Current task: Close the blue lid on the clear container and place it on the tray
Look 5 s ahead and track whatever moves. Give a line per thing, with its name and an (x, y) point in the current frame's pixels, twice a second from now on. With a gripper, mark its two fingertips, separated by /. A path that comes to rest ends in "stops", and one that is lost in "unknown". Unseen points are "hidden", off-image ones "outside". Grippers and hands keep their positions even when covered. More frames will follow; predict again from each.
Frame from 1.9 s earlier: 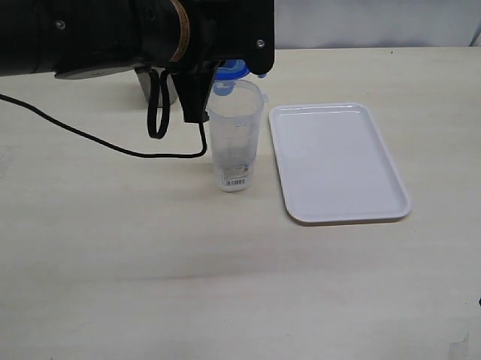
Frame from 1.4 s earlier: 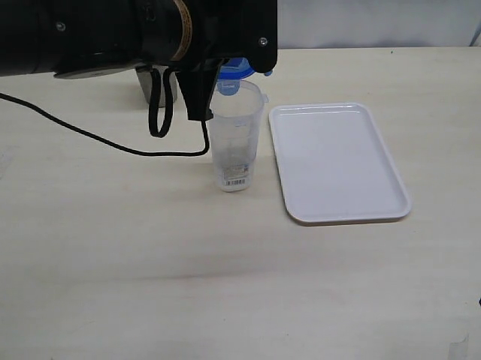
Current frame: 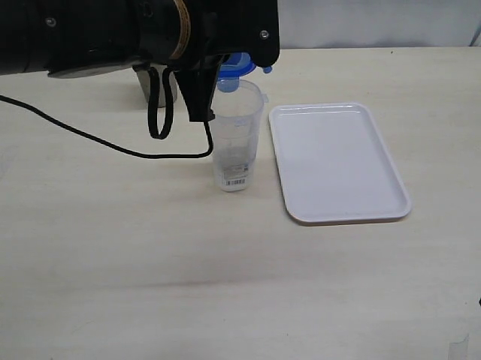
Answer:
blue lid: (231, 57) (231, 60) (232, 63) (235, 71) (237, 79) (236, 87) (234, 93) (236, 93) stops
left gripper: (225, 65)/(226, 49) (226, 72)/(227, 55) (227, 78)/(228, 61) (231, 87)/(232, 70) (235, 96)/(236, 79) (235, 104)/(236, 88) (235, 111)/(235, 94) (237, 111)/(237, 94) (239, 111)/(239, 94) (241, 119)/(239, 92) (242, 127)/(240, 89)

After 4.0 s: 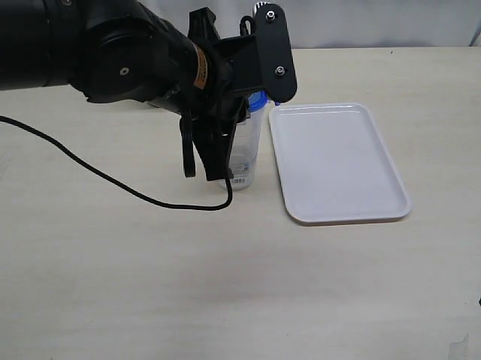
left gripper: (239, 111)/(239, 94) (241, 119)/(239, 92) (242, 127)/(240, 89) (229, 131)/(226, 86) (193, 132)/(191, 84) (164, 103)/(154, 71) (153, 84)/(137, 54) (173, 31)/(161, 22) (161, 109)/(132, 82) (176, 144)/(140, 104) (185, 160)/(155, 114)

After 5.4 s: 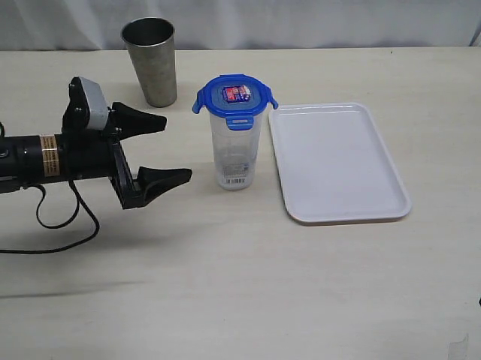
left gripper: (192, 173)/(167, 121) (225, 175)/(204, 124) (234, 172)/(211, 122) (253, 175)/(227, 125) (261, 177)/(233, 125) (267, 170)/(237, 122) (267, 164)/(236, 119) (270, 161)/(235, 115) (270, 159)/(236, 114) (273, 157)/(240, 115) (272, 156)/(243, 116)

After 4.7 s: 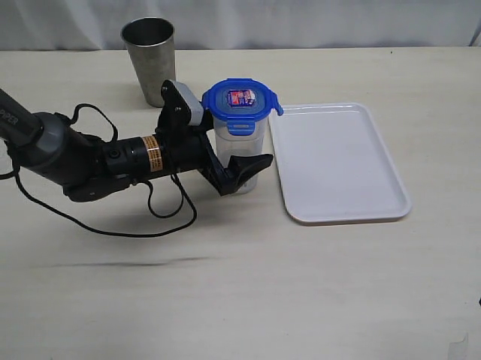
right gripper: outside outside outside outside outside (436, 25)/(460, 30) (326, 63)/(348, 76) (283, 81)/(303, 94) (267, 90)/(286, 102) (266, 93)/(286, 105) (258, 98)/(279, 110)

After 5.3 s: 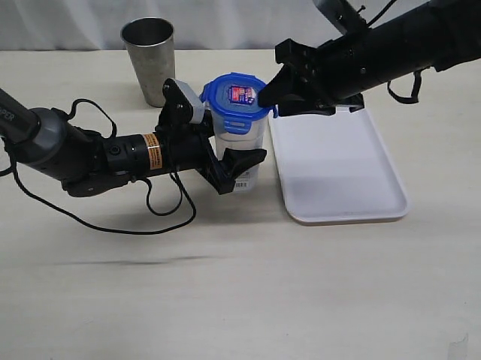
blue lid: (238, 98) (237, 97) (232, 97) (230, 98) (228, 98) (226, 99) (227, 100) (231, 101) (235, 102) stops
clear container: (240, 139) (238, 138) (234, 136) (232, 136) (231, 135) (229, 135) (230, 136) (233, 139) (236, 141) stops
left gripper: (267, 152)/(246, 123) (266, 151)/(244, 121) (263, 149)/(241, 120) (262, 148)/(239, 120) (261, 148)/(238, 120) (260, 148)/(236, 120) (262, 150)/(238, 121) (264, 153)/(241, 123) (267, 156)/(244, 125) stops
right gripper: (258, 100)/(278, 111) (259, 96)/(275, 105) (253, 95)/(270, 106) (248, 95)/(265, 107) (245, 96)/(262, 109) (241, 96)/(258, 110) (243, 88)/(258, 102) (249, 75)/(261, 88) (255, 62)/(264, 73) (241, 90)/(251, 96) (232, 130)/(242, 131)

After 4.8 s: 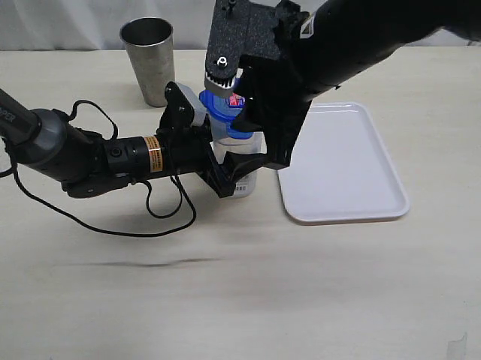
blue lid: (237, 103) (237, 103) (237, 103) (233, 100) (230, 99) (228, 98) (233, 102) (236, 104) stops
clear container: (237, 142) (237, 142) (237, 142) (234, 139) (231, 137) (229, 135) (234, 140) (236, 142) stops
left gripper: (268, 157)/(245, 126) (268, 157)/(245, 126) (268, 156)/(245, 126) (263, 152)/(241, 122) (260, 149)/(238, 120) (257, 146)/(235, 118) (263, 153)/(241, 124) (266, 156)/(244, 126) (267, 157)/(245, 126) (267, 157)/(244, 126) (266, 161)/(241, 123)
right gripper: (232, 124)/(242, 127) (232, 138)/(242, 138) (232, 135)/(241, 135) (228, 130)/(238, 132) (226, 129)/(235, 132) (223, 128)/(232, 132) (227, 141)/(235, 144) (245, 126)/(259, 130) (272, 92)/(297, 100) (250, 102)/(272, 116) (250, 101)/(273, 113)

